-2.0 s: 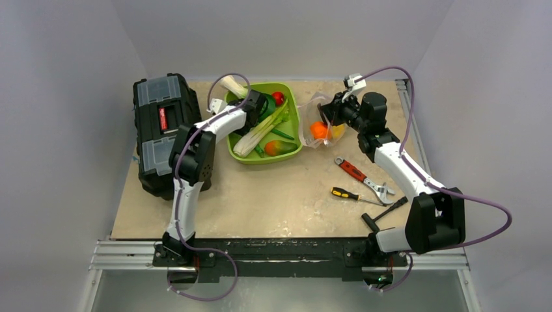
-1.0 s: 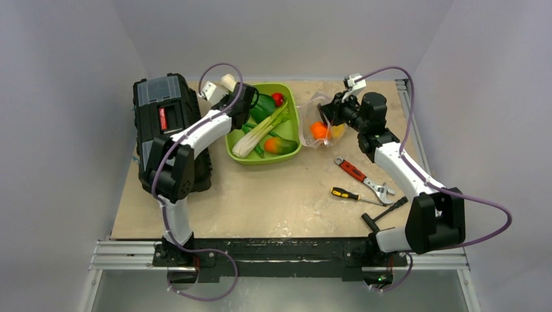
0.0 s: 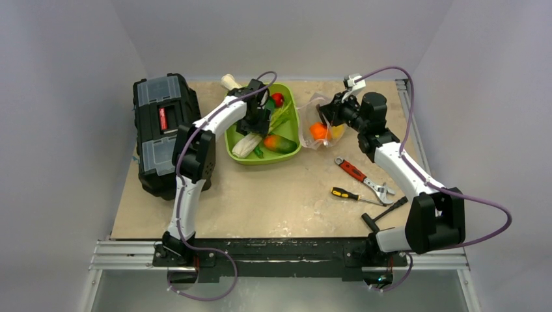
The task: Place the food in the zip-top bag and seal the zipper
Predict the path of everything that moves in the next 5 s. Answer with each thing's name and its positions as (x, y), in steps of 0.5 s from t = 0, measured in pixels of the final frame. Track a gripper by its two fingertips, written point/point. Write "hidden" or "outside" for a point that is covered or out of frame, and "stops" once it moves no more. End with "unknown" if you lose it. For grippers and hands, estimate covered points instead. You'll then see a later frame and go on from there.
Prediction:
green plastic tray: (263, 123) (263, 124) (263, 124) (265, 125) (265, 125) (263, 126) (259, 128) (256, 129) stops
pale celery stalk: (260, 132) (267, 131) (274, 130) (274, 130) (266, 131) (261, 133) (257, 136) (254, 138) stops
bok choy: (250, 97) (250, 99) (250, 100) (250, 101) (250, 101) (248, 102) (246, 103) (242, 104) (238, 105) stops
red tomato: (277, 99) (276, 99) (275, 99) (276, 98) (277, 98) (275, 100) (272, 102) (268, 103) (263, 103) stops
long green chili pepper: (251, 140) (250, 139) (249, 137) (255, 140) (258, 142) (256, 144) (251, 146) (244, 145) (236, 143) stops
robot's left gripper: (247, 136)/(264, 138) (255, 136)/(262, 136) (267, 134)/(273, 132) (271, 136)/(283, 126) (248, 126)/(259, 120) (238, 135)/(249, 129) (237, 138)/(243, 125) (231, 139)/(231, 136) (224, 128)/(224, 127) (210, 117)/(210, 116) (224, 118)/(237, 108)

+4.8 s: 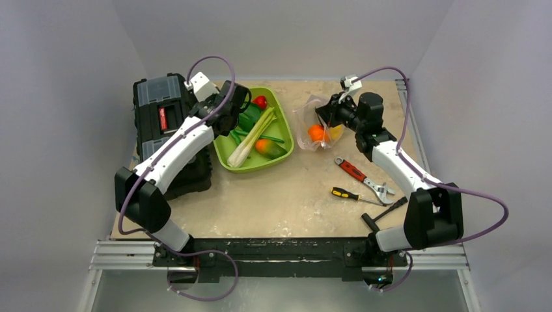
pale celery stalk: (250, 140) (250, 140) (250, 140) (251, 139) (248, 138) (242, 138) (237, 137) (246, 145) stops
long green chili pepper: (237, 141) (237, 141) (237, 141) (238, 139) hidden hidden hidden (206, 77) (246, 100) (276, 164) (288, 160)
slender green chili pepper: (260, 137) (260, 137) (260, 137) (261, 137) (259, 137) (255, 138) (252, 139) (246, 138) (246, 139) hidden hidden
clear zip-top bag: (319, 122) (319, 122) (319, 122) (318, 123) (315, 124) (311, 125) (308, 127) (307, 127) stops
orange fruit: (317, 133) (317, 133) (317, 133) (315, 133) (313, 134) (310, 135) (308, 136) (307, 136) (306, 137) (306, 138) (304, 141)
yellow lemon: (335, 131) (335, 131) (335, 131) (333, 132) (330, 133) (328, 133) (326, 133) (325, 133) (324, 134) stops
robot's left gripper: (215, 116)/(223, 110) (227, 128)/(237, 120) (223, 138)/(231, 130) (229, 131)/(233, 127) (228, 125)/(229, 124) (217, 107)/(219, 106) (209, 109)/(211, 108) (215, 91)/(217, 90) (254, 115)/(255, 115) (279, 167)/(280, 167) (288, 157)/(289, 156)
robot's right gripper: (316, 110)/(317, 109) (316, 109)/(317, 109) (316, 109)/(317, 109) (316, 109)/(317, 109) (312, 109)/(313, 109) (303, 114)/(303, 113) (300, 115)/(301, 115) (299, 115)/(300, 115) (297, 116)/(298, 116) (298, 117)/(298, 117) (293, 119)/(294, 119)

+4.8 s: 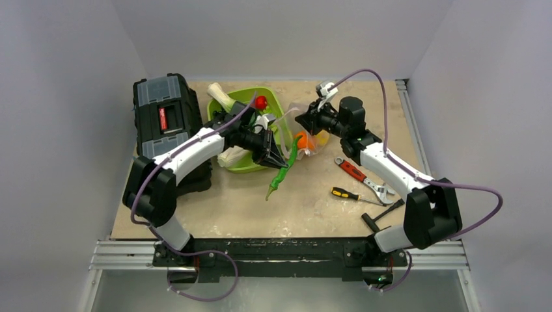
long green chili pepper: (285, 168) (293, 148) (297, 140) (297, 140) (298, 138) (299, 137) (299, 136) (300, 134) (307, 128) (306, 130) (305, 133)
robot's left gripper: (286, 167)/(287, 166) (289, 140)/(293, 136) (275, 160)/(283, 156) (287, 160)/(289, 160) (299, 144)/(302, 143) (256, 141)/(268, 138) (236, 128)/(248, 125) (247, 133)/(259, 130) (257, 116)/(268, 112) (254, 107)/(265, 102) (254, 99)/(264, 94)
robot's right gripper: (295, 118)/(296, 118) (293, 119)/(294, 119) (293, 120)/(294, 119) (293, 120)/(293, 119) (294, 119)/(294, 119) (300, 117)/(301, 116) (301, 116)/(301, 116) (301, 115)/(302, 115) (316, 109)/(317, 109) (313, 112)/(313, 112) (311, 115)/(312, 115)

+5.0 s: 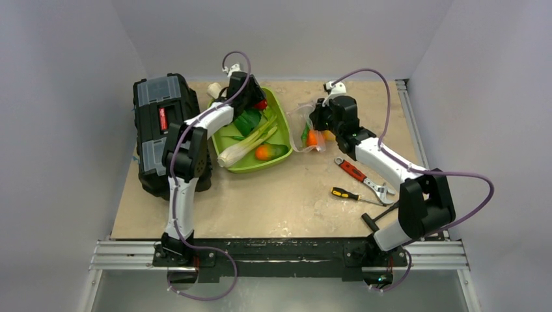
red tomato: (260, 103) (260, 103) (259, 103) (258, 103) (261, 106) (271, 111) (288, 132) (302, 134) (305, 134) (306, 137) (308, 140)
robot's left gripper: (254, 100)/(265, 95) (250, 105)/(263, 98) (253, 112)/(265, 104) (255, 107)/(261, 101) (254, 110)/(261, 105) (260, 106)/(267, 102) (283, 146)/(290, 145) (296, 136)/(302, 134) (297, 133)/(310, 128) (283, 134)/(301, 131) (226, 151)/(249, 152)

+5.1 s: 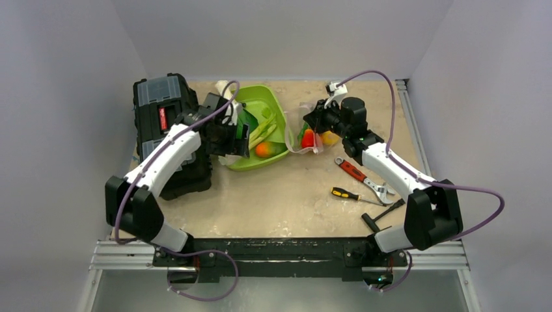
pale celery stalk: (248, 142) (250, 140) (252, 138) (255, 137) (260, 134) (261, 133) (261, 134) (261, 134) (261, 134) (261, 134) (258, 136)
slender green chili pepper: hidden hidden (259, 140) (260, 141) (260, 142) (260, 142) (260, 142) (260, 142) (260, 142) (258, 142) (241, 140)
robot's left gripper: (225, 155)/(248, 157) (230, 151)/(250, 154) (234, 137)/(254, 141) (243, 146)/(250, 147) (254, 140)/(255, 140) (256, 137)/(265, 134) (236, 138)/(245, 134) (232, 144)/(237, 136) (234, 147)/(237, 139) (236, 148)/(237, 141) (230, 142)/(231, 139)

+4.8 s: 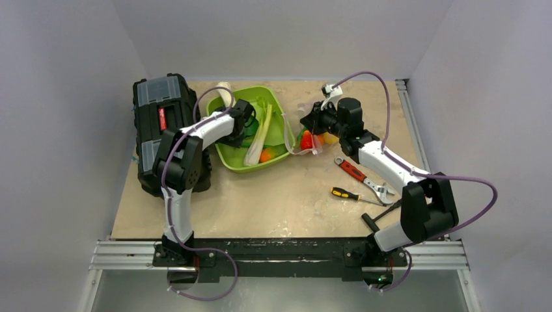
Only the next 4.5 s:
orange-green mango: (271, 154) (265, 156) (259, 158) (257, 157) (259, 159) (259, 159) (259, 159) (259, 159) (259, 159) hidden
slender green chili pepper: (246, 143) (231, 132) (226, 126) (218, 112) hidden hidden (290, 111) (295, 118) (296, 132) (296, 134)
orange fruit: (313, 139) (313, 139) (313, 139) (313, 139) (313, 140) (310, 143) (307, 146) stops
robot's left gripper: (234, 145)/(235, 143) (222, 132)/(223, 129) (215, 123)/(217, 121) (206, 93)/(209, 92) (211, 82)/(214, 82) (267, 87)/(269, 87) (278, 96)/(280, 97) (289, 104)/(291, 106) (292, 117)/(297, 120) (285, 138)/(297, 145)
robot's right gripper: (301, 120)/(302, 120) (300, 121)/(301, 121) (300, 120)/(301, 120) (300, 120)/(300, 120) (299, 121)/(300, 121) (296, 119)/(296, 119) (294, 116)/(294, 116) (295, 109)/(296, 110) (294, 110)/(295, 110) (292, 114)/(293, 114)

